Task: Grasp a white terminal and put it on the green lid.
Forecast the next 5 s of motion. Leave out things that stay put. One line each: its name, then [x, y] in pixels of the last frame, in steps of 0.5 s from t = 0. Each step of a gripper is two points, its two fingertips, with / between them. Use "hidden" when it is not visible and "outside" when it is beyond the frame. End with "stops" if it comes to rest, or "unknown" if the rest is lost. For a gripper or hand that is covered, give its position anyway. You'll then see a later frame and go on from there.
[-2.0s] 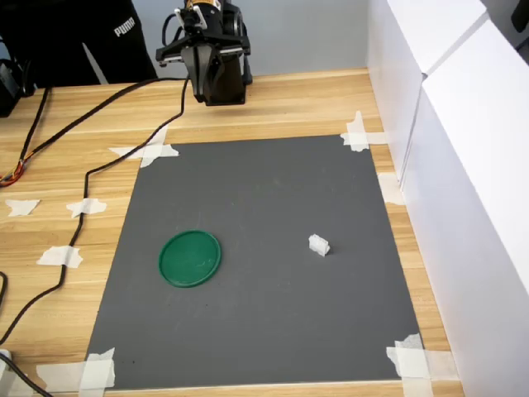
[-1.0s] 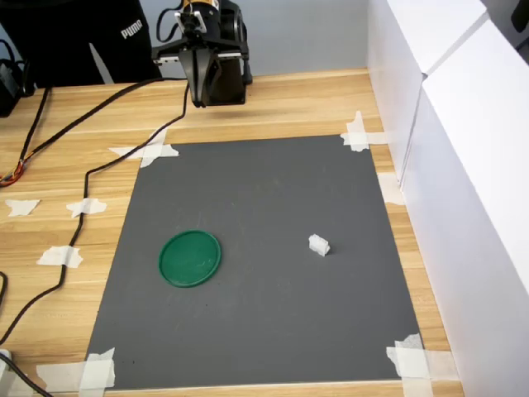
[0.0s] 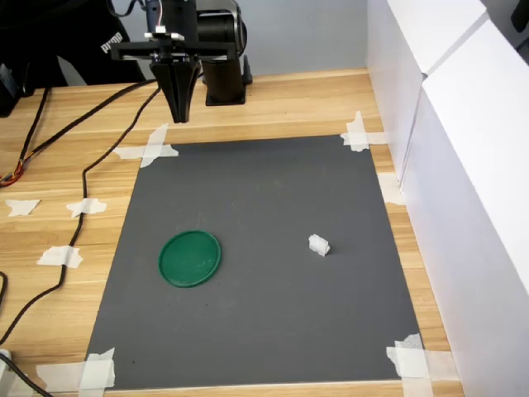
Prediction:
gripper: [183, 123]/[183, 123] [233, 115]/[233, 115] [294, 127]/[294, 127] [307, 156]/[274, 186] [346, 140]/[314, 181] [337, 181]/[307, 216] [326, 204]/[300, 237] [329, 218]/[305, 251] [338, 220]/[315, 252] [331, 223]/[305, 255] [332, 228]/[308, 260]

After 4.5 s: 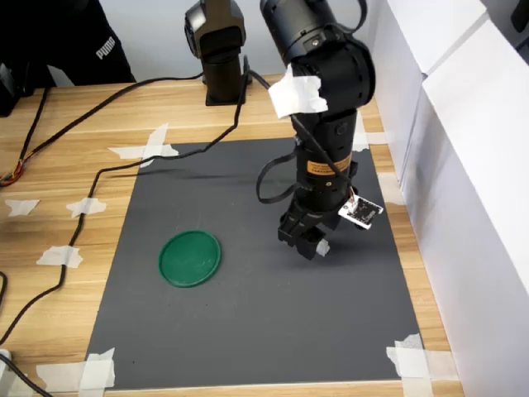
white terminal block: [319, 245] [319, 245] [319, 245] [319, 245] [319, 245] [265, 235] [197, 231] [180, 240] [183, 242] stops
gripper: [331, 223]/[305, 255] [332, 228]/[308, 260] [334, 230]/[309, 260] [328, 236]/[312, 255] [323, 241]/[316, 249] [281, 229]/[274, 235] [184, 227]/[176, 230] [190, 241]/[183, 245] [205, 234]/[167, 255] [178, 177]/[160, 180] [171, 91]/[171, 91]

